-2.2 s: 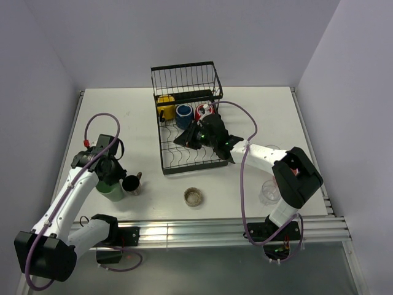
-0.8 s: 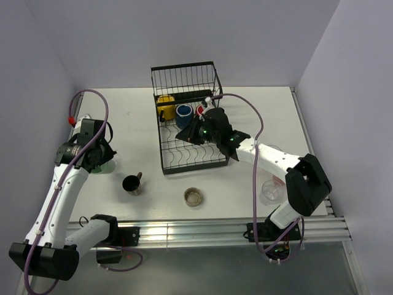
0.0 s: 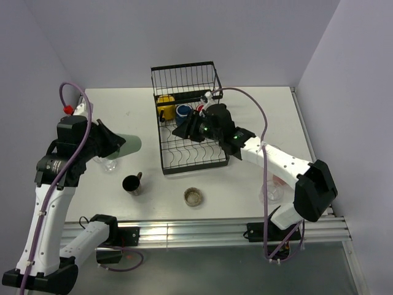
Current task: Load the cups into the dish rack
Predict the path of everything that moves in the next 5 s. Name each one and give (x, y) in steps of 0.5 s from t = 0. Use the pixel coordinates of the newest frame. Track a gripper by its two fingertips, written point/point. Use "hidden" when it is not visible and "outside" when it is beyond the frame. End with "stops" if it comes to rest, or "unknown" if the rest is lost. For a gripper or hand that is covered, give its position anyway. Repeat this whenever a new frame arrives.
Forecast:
light green cup: (122, 146) (147, 134) (164, 126) (167, 124) (168, 124) (167, 125) (172, 125) (192, 121) (210, 121) (209, 126) (208, 131)
robot's left gripper: (123, 140)/(124, 140) (147, 128)/(147, 128) (153, 126)/(153, 126) (156, 125)/(156, 125) (155, 125)/(155, 125) (155, 126)/(155, 126) (156, 128)/(155, 128) (141, 127)/(145, 123) (133, 133)/(142, 127) (128, 139)/(140, 133) (128, 139)/(140, 133)
robot's right gripper: (173, 132)/(180, 134) (174, 118)/(188, 121) (180, 116)/(192, 119) (178, 121)/(186, 122) (176, 121)/(180, 123) (173, 122)/(178, 124) (175, 121)/(181, 124) (195, 119)/(207, 123) (213, 124)/(230, 126) (213, 125)/(230, 125) (203, 126)/(219, 125)

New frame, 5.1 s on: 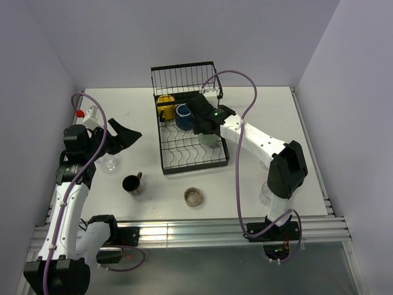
clear glass mug: (106, 160) (106, 160) (106, 160) (106, 160) (106, 160) (106, 160) (106, 160) (106, 160) (106, 160) (104, 160) (99, 140)
robot's left gripper: (128, 139)/(140, 134) (128, 142)/(140, 136) (128, 144)/(141, 138) (128, 144)/(141, 138) (128, 145)/(141, 139) (119, 150)/(132, 141) (104, 149)/(116, 139) (103, 156)/(114, 146) (105, 156)/(114, 149) (110, 155)/(110, 155) (103, 131)/(104, 131)
robot's right gripper: (202, 129)/(218, 127) (203, 130)/(219, 129) (205, 130)/(221, 129) (204, 132)/(220, 131) (203, 131)/(222, 130) (205, 129)/(225, 129) (207, 128)/(228, 129) stops

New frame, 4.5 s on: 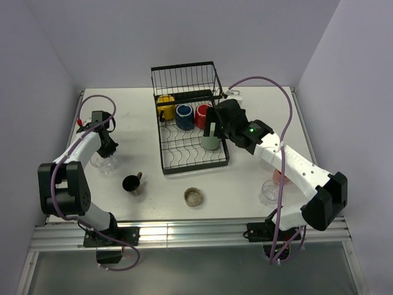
clear glass mug: (104, 162) (98, 141) (123, 128) (139, 127) (143, 128) (144, 129) (143, 129) (142, 129) (148, 127) (155, 125) (167, 125)
robot's left gripper: (110, 155)/(110, 155) (103, 134)/(104, 133) (126, 119)/(126, 119) (138, 126)/(138, 126) (140, 128)/(140, 129) (139, 129)/(139, 129) (139, 129)/(138, 129) (139, 129)/(138, 129) (141, 129)/(139, 131) (141, 128)/(140, 129) (134, 125)/(137, 125)
robot's right gripper: (206, 129)/(228, 129) (207, 128)/(228, 129) (186, 121)/(205, 121) (167, 115)/(182, 115) (161, 119)/(171, 119) (148, 129)/(156, 127) (147, 130)/(153, 129) (147, 129)/(153, 129) (150, 130)/(158, 130) (159, 124)/(167, 124) (171, 126)/(183, 127)

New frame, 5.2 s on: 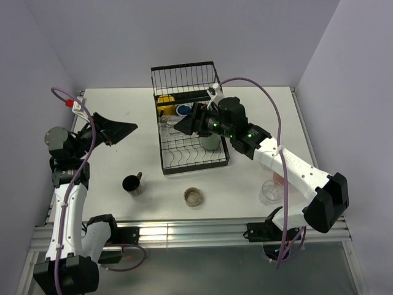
clear glass mug: (173, 125) (185, 125) (179, 128) (174, 131) (172, 136) stops
robot's left gripper: (132, 125)/(136, 125) (122, 128)/(130, 124) (111, 136)/(122, 130) (109, 142)/(121, 135) stops
robot's right gripper: (175, 126)/(187, 127) (185, 126)/(200, 127) (179, 128)/(195, 127) (170, 136)/(186, 132) (168, 139)/(184, 136) (166, 140)/(182, 136) (165, 139)/(180, 135) (165, 138)/(180, 135) (165, 138)/(181, 135) stops

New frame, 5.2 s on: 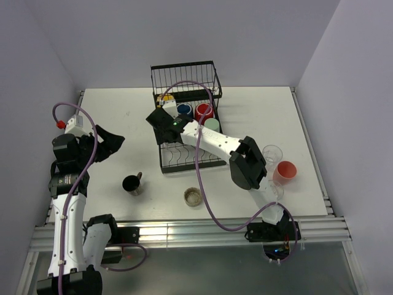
robot's left gripper: (109, 145)/(123, 137) (110, 146)/(123, 138) (109, 146)/(123, 138) (109, 147)/(123, 139) (111, 148)/(123, 139) (123, 148)/(136, 140) (138, 146)/(150, 139) (161, 148)/(170, 143) (173, 146)/(178, 143) (176, 143)/(181, 140) (173, 141)/(178, 137)
robot's right gripper: (166, 138)/(185, 134) (167, 139)/(186, 135) (167, 137)/(187, 133) (167, 136)/(188, 133) (168, 135)/(190, 132) (168, 136)/(190, 133) (174, 138)/(195, 135) (211, 121)/(232, 125) (221, 119)/(241, 124) (223, 121)/(243, 126) (223, 123)/(242, 128)

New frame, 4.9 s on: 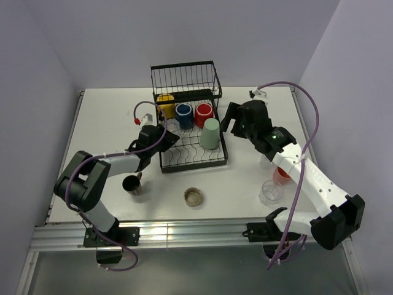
dark brown mug: (132, 184) (132, 184) (132, 184) (132, 184) (132, 184) (132, 184) (132, 184) (132, 184) (132, 184) (133, 184) (137, 158)
robot's left gripper: (174, 140)/(178, 137) (173, 137)/(177, 133) (171, 135)/(176, 131) (159, 135)/(167, 130) (132, 162)/(143, 157) (127, 182)/(138, 178) (130, 186)/(141, 182) (135, 185)/(143, 183) (138, 186)/(142, 185) (140, 186)/(141, 186) (141, 159)/(142, 159)
robot's right gripper: (223, 123)/(242, 128) (223, 125)/(242, 130) (223, 127)/(242, 131) (223, 127)/(242, 131) (223, 126)/(242, 130) (220, 127)/(240, 131) (219, 129)/(238, 133) (218, 129)/(237, 133) (218, 130)/(237, 133) (218, 130)/(236, 133) (216, 124)/(235, 128)

